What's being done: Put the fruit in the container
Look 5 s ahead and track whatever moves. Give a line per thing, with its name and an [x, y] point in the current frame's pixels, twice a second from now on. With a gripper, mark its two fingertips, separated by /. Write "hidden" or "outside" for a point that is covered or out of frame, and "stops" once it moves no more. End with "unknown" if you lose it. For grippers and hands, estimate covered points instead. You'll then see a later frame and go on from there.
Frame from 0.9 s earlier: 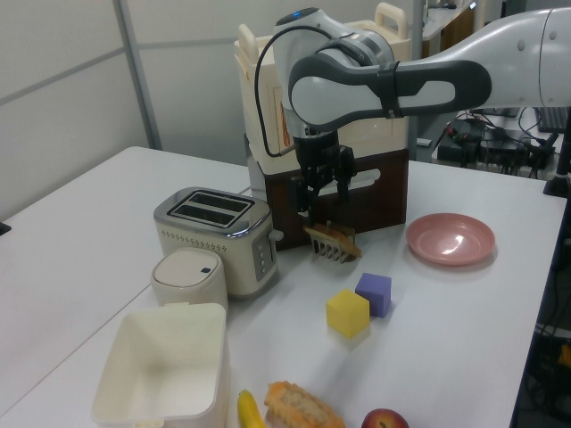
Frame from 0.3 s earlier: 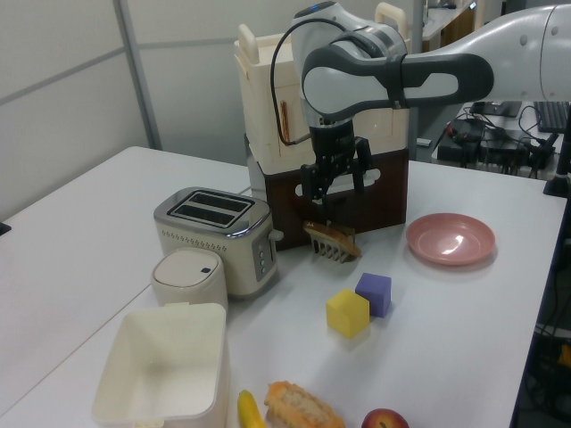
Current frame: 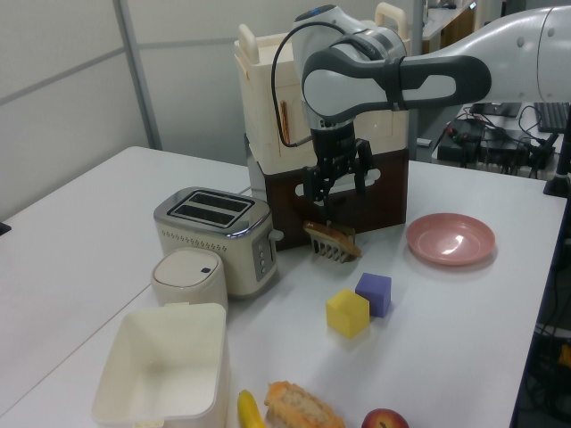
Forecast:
red apple: [385, 426] [385, 426] [385, 426] [385, 426] [385, 426] [385, 426] [379, 422] [309, 361] [223, 309] [196, 333] [193, 363]
gripper: [361, 194]/[327, 214] [368, 201]/[338, 223] [351, 258]/[332, 288] [344, 310]/[337, 347] [360, 370]/[364, 416] [372, 402]/outside [375, 421]/outside [311, 354]/[309, 394] [227, 293]/[204, 328] [203, 311]/[171, 341] [205, 336]/[169, 371]

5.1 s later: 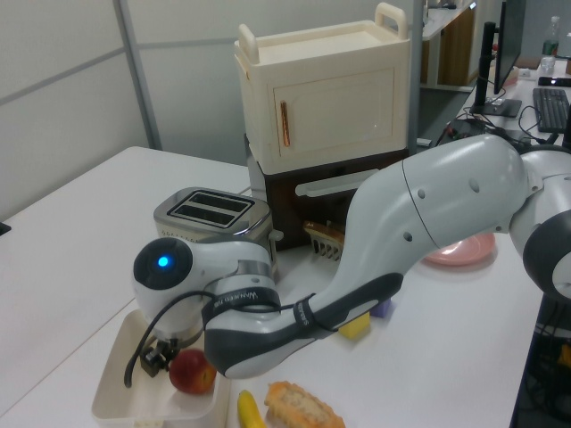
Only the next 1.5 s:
gripper: [203, 331]/[166, 366] [212, 253]/[167, 278] [322, 191]/[288, 214] [347, 190]/[321, 211]

